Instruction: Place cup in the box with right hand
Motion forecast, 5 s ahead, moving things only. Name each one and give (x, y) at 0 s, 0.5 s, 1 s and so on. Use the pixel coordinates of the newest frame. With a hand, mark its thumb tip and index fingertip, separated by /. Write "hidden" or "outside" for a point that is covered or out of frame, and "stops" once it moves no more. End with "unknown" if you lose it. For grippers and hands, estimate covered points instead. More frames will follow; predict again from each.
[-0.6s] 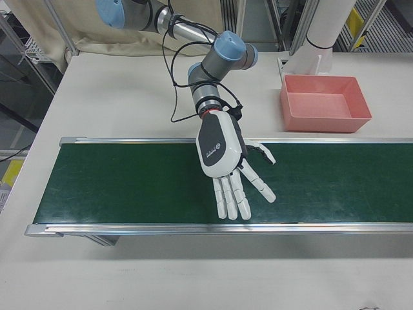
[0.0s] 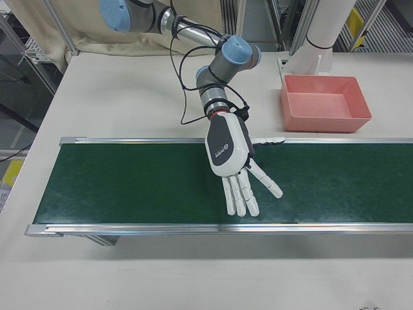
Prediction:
blue plastic cup: hidden hidden hidden hidden hidden hidden hidden hidden (350, 173) (327, 169) (301, 165)
white five-fingered robot hand: (284, 139)/(280, 196) (287, 141)/(284, 194) (290, 142)/(287, 193) (291, 145)/(288, 193) (292, 148)/(287, 194) (294, 146)/(288, 194) (294, 146)/(289, 195) (293, 150)/(288, 196) (291, 154)/(287, 198) (289, 154)/(291, 191) (286, 153)/(294, 183)

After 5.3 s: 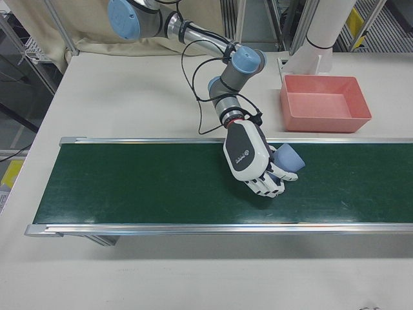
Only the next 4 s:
blue plastic cup: (285, 163) (316, 124) (348, 89) (352, 87) (348, 93) (343, 100) (335, 100) (327, 101) (326, 102)
white five-fingered robot hand: (284, 152)/(297, 178) (311, 119)/(330, 141) (343, 83)/(364, 100) (351, 67)/(374, 85) (352, 56)/(378, 78) (350, 48)/(379, 72) (319, 76)/(339, 102) (287, 104)/(300, 131) (186, 161)/(159, 204)

